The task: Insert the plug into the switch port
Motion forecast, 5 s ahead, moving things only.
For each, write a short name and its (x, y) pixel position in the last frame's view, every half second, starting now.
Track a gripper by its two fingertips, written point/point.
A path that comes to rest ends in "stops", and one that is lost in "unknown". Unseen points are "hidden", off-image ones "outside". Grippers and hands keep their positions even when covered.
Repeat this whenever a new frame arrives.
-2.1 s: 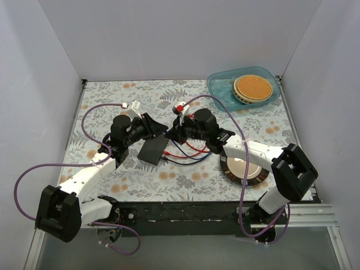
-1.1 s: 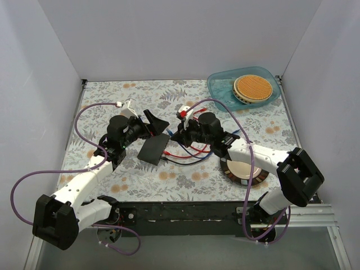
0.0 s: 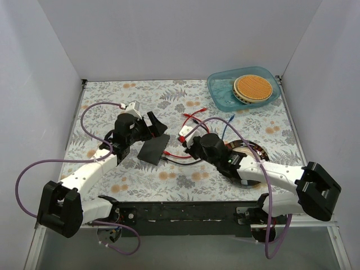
robot's left gripper: (151, 131)/(166, 126) (143, 133)/(159, 127) (137, 135)/(153, 128) (141, 136)/(156, 131) (145, 140)/(158, 135) (146, 141)/(159, 136) (147, 141)/(159, 137) (148, 141)/(160, 137) (148, 141)/(159, 137) (150, 140)/(161, 137) (153, 139)/(164, 137)
robot's right gripper: (184, 143)/(184, 143) (176, 143)/(176, 143) (175, 143)/(175, 143) (177, 149)/(177, 149) (176, 147)/(176, 147) (174, 152)/(174, 152) stops

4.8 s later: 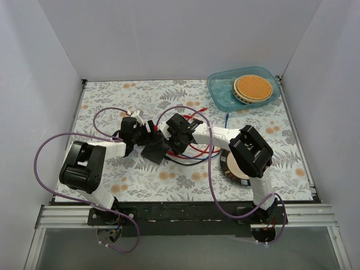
black network switch: (155, 147) (156, 148) (157, 149) (158, 149) (159, 149) (161, 149) (160, 150) (158, 154) (162, 157) stops
red ethernet cable: (205, 146) (205, 147) (206, 150) (206, 151) (207, 151) (209, 149) (209, 148) (205, 144) (200, 140) stops
black ethernet cable: (208, 154) (209, 155) (210, 156) (210, 157) (211, 157) (213, 156) (213, 155) (211, 151) (208, 146) stops
robot's left gripper: (152, 139)/(163, 137) (153, 139)/(165, 137) (155, 139)/(166, 137) (156, 140)/(168, 138) (157, 141)/(168, 140) (158, 141)/(170, 140) (157, 142)/(169, 141) (149, 150)/(165, 146) (148, 154)/(166, 151) (149, 145)/(168, 143) (139, 146)/(157, 141)
robot's right gripper: (175, 153)/(175, 153) (177, 153)/(177, 153) (178, 152)/(178, 152) (177, 154)/(177, 154) (178, 153)/(178, 153) (180, 152)/(180, 152) (180, 151)/(180, 151) (174, 152)/(175, 151) (168, 148)/(173, 139) (167, 134)/(175, 125) (179, 135)/(188, 128)

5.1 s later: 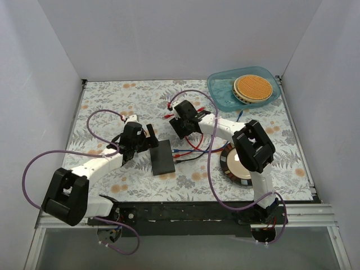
red ethernet cable: (192, 133) (191, 133) (186, 137) (176, 141) (170, 145) (170, 145) (170, 145) (172, 142) (186, 123) (224, 80) (206, 127)
red ethernet cable: (200, 139) (201, 139) (203, 138) (204, 137) (204, 137) (204, 137) (204, 137) (204, 137) (206, 137) stops
black ethernet cable: (208, 145) (209, 145) (209, 144) (208, 143) (208, 142) (208, 142) (208, 143) (208, 143) (208, 142) (211, 138) (209, 142)
robot's left gripper: (140, 146)/(157, 141) (150, 143)/(167, 139) (156, 136)/(172, 133) (147, 118)/(162, 115) (152, 108)/(163, 105) (121, 125)/(131, 113) (118, 134)/(125, 120) (119, 135)/(125, 121) (121, 133)/(127, 120) (150, 104)/(157, 94) (156, 123)/(160, 113)
robot's right gripper: (180, 135)/(188, 130) (186, 134)/(186, 134) (182, 132)/(182, 132) (175, 104)/(175, 104) (172, 113)/(173, 113) (158, 145)/(163, 136) (148, 148)/(154, 138) (151, 142)/(151, 142) (173, 115)/(173, 115) (217, 73)/(217, 73) (194, 138)/(194, 138)

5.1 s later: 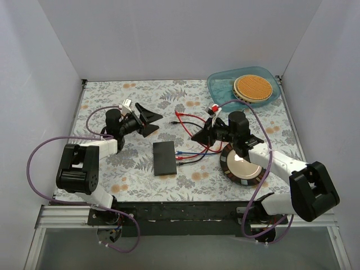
red ethernet cable: (201, 141) (197, 145) (194, 150) (196, 150) (199, 146) (204, 143) stops
robot's left gripper: (159, 127)/(162, 116) (170, 124)/(173, 116) (171, 120)/(171, 119) (176, 115)/(177, 114) (174, 115)/(177, 114) (165, 112)/(175, 109) (171, 116)/(177, 117) (179, 121)/(181, 122) (180, 120)/(180, 120) (177, 119)/(178, 119) (177, 119)/(177, 119)
robot's right gripper: (192, 137)/(192, 137) (185, 140)/(185, 140) (183, 147)/(183, 146) (169, 135)/(173, 128) (167, 126)/(167, 126) (177, 130)/(177, 130) (181, 131)/(181, 131) (181, 133)/(181, 133) (178, 135)/(183, 128) (177, 131)/(184, 122) (177, 130)/(181, 126)

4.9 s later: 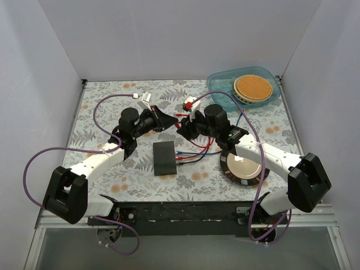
blue ethernet cable: (218, 150) (218, 150) (218, 150) (219, 150) (220, 151) (219, 156) (217, 161) stops
red ethernet cable: (206, 145) (206, 143) (210, 143) (213, 141) (217, 143) (217, 147) (217, 151) stops
red ethernet cable: (208, 138) (208, 138) (208, 138) (208, 138) (211, 142) (211, 146) (210, 152) stops
black ethernet cable: (208, 143) (208, 143) (208, 143) (208, 143) (210, 146) (210, 151) (209, 156) stops
robot's left gripper: (177, 119)/(178, 119) (175, 118)/(179, 118) (153, 125)/(167, 118) (153, 147)/(166, 138) (160, 140)/(173, 132) (158, 140)/(172, 132) stops
robot's right gripper: (177, 131)/(182, 125) (178, 128)/(178, 128) (181, 135)/(181, 135) (186, 147)/(186, 147) (187, 150)/(187, 150) (183, 156)/(183, 156) stops

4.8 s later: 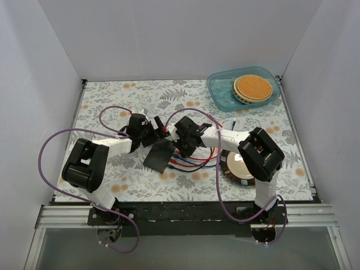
blue ethernet cable: (217, 161) (217, 161) (217, 161) (217, 161) (217, 161) (217, 161) (217, 161) (216, 161) (216, 155) stops
red ethernet cable: (216, 152) (215, 150) (215, 150) (215, 150) (215, 150) (215, 150) (215, 151) (215, 151) (211, 143) (208, 140) (207, 140)
red ethernet cable: (210, 152) (209, 151) (209, 151) (209, 151) (209, 151) (210, 151) (210, 152) (210, 151) (207, 144) (205, 141) (205, 141)
black ethernet cable: (209, 156) (209, 155) (209, 155) (209, 155) (209, 155) (209, 156) (209, 156) (209, 156) (208, 148) (208, 145) (208, 145)
robot's left gripper: (157, 141)/(171, 134) (155, 141)/(169, 133) (155, 141)/(168, 135) (156, 142)/(167, 136) (155, 143)/(166, 137) (155, 143)/(166, 137) (157, 143)/(168, 137) (157, 144)/(168, 138) (150, 148)/(166, 141) (147, 134)/(163, 126) (142, 118)/(159, 113)
robot's right gripper: (183, 156)/(183, 156) (182, 154)/(182, 154) (181, 154)/(181, 154) (181, 154)/(181, 154) (180, 154)/(180, 154) (179, 154)/(179, 154) (180, 155)/(180, 155) (180, 155)/(180, 155) (176, 150)/(177, 149) (167, 139)/(178, 128) (171, 129)/(185, 116)

